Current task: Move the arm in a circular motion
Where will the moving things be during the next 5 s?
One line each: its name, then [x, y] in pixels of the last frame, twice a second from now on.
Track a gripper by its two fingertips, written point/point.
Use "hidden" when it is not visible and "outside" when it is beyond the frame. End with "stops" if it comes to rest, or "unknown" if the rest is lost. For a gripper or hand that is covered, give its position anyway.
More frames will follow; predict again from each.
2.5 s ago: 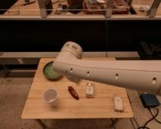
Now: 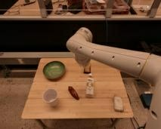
robot's right gripper: [87, 70]/[79, 64] [88, 68]/[80, 63] [85, 72]/[78, 66] [86, 70]/[79, 64] [84, 71]/[77, 65] [84, 67]/[82, 66] [94, 65]/[94, 64] [108, 67]/[108, 66] [115, 78]/[112, 71] [109, 86]/[103, 76] [98, 88]/[91, 78]

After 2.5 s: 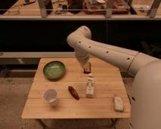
robot's right gripper: [84, 67]/[82, 66] [94, 65]/[94, 64] [108, 67]/[108, 66] [115, 78]/[112, 71] [109, 86]/[103, 76] [98, 88]/[91, 78] [87, 87]/[80, 79] [82, 87]/[75, 79] [79, 83]/[72, 76] [82, 81]/[75, 74] [79, 72]/[74, 67]

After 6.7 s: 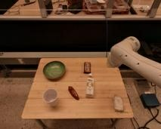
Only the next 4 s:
robot's right gripper: [108, 66]/[107, 61] [110, 72]/[107, 61] [106, 76]/[102, 66] [105, 80]/[100, 69] [94, 81]/[88, 71] [89, 82]/[84, 72] [85, 83]/[79, 73] [82, 79]/[77, 69] [76, 79]/[70, 69]

